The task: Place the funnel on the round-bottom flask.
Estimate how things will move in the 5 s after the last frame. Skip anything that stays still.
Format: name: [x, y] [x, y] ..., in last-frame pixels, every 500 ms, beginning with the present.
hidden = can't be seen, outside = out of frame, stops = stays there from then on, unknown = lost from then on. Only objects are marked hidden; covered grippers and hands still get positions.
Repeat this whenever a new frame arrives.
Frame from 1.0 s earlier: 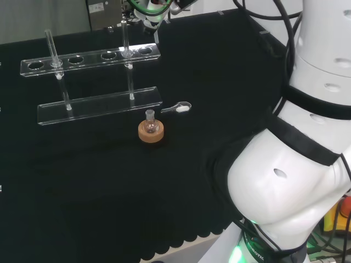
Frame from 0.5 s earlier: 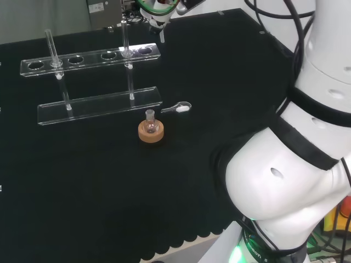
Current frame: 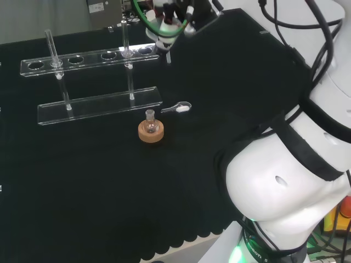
translucent plastic funnel: [163, 37] [159, 52] [154, 66] [150, 75] [146, 81] [144, 84] [145, 85] [146, 87] [146, 89] [146, 92] [146, 94]
robot's hand: [162, 37] [157, 50] [152, 66] [149, 73] [143, 80] [142, 82] [142, 84] [144, 86] [144, 87] [143, 90] [143, 94]

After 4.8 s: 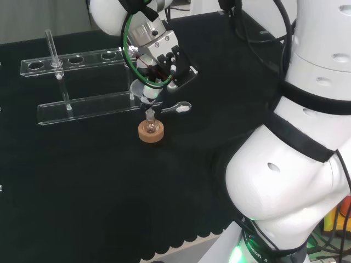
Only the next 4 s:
translucent plastic funnel: [146, 93] [146, 95] [146, 98] [146, 100] [146, 100] [146, 101] [147, 102] [149, 103] [151, 104]
robot's hand: [144, 93] [143, 94] [144, 97] [144, 99] [150, 100] [152, 100] [148, 98] [148, 96] [146, 94]

